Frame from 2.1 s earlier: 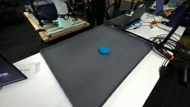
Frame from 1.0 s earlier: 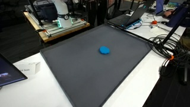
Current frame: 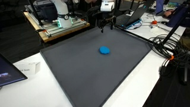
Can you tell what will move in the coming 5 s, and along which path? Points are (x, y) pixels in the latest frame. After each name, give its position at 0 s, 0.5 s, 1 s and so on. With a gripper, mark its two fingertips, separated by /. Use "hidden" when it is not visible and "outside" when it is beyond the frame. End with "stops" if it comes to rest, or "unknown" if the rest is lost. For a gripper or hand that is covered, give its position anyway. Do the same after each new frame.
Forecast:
gripper: (103, 33)/(111, 30) (101, 42)/(109, 40) (101, 42)/(109, 40) (100, 45)/(108, 42) (100, 48)/(108, 45) (101, 49)/(106, 47) (102, 49)/(105, 48) (103, 48)/(104, 48) (104, 48)/(104, 48) (101, 48)/(105, 46) (97, 39)/(106, 38)

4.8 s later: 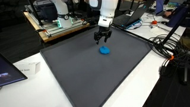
gripper: (98, 44)/(105, 42) (101, 32)/(110, 32) (104, 27)/(114, 29) (107, 27)/(118, 31) (110, 29)/(119, 34) (110, 30)/(118, 35) (110, 30)/(118, 35) (108, 32)/(116, 38) (108, 32)/(116, 38) (107, 32)/(117, 38) (105, 34)/(116, 39)

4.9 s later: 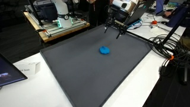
gripper: (105, 33)/(116, 38) (100, 37)/(111, 41) (98, 38)/(109, 39) (98, 39)/(110, 38) (98, 42)/(109, 39) (100, 47)/(109, 42) (99, 50)/(106, 44) (98, 52)/(103, 44) (97, 52)/(102, 44) (97, 54)/(102, 45) (96, 56)/(101, 47)

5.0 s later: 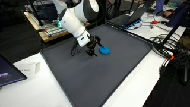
gripper: (96, 56)/(101, 47) (95, 56)/(99, 47) (92, 49)/(97, 41) (89, 41)/(96, 34) (92, 36)/(99, 31) (91, 37)/(98, 32) (88, 38)/(97, 34) (93, 31)/(103, 27) (93, 31)/(103, 27) (101, 26)/(109, 21) (102, 31)/(110, 27)

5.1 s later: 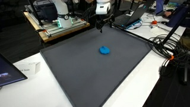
gripper: (101, 32)/(110, 28) (100, 38)/(109, 36) (99, 43)/(109, 42) (100, 45)/(110, 46) (100, 47)/(110, 49) (101, 49)/(108, 50) (102, 49)/(106, 50) (103, 50)/(106, 50) (101, 49)/(109, 49) (100, 45)/(110, 45) (101, 38)/(112, 37)

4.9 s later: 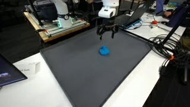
gripper: (101, 39)/(112, 38) (100, 30)/(110, 29) (104, 19)/(114, 20) (108, 19)/(119, 23) (110, 24)/(120, 30) (111, 24)/(120, 30) (110, 23)/(119, 29) (114, 27)/(122, 34) (112, 32)/(120, 40) (112, 34)/(120, 41) (111, 39)/(120, 46)

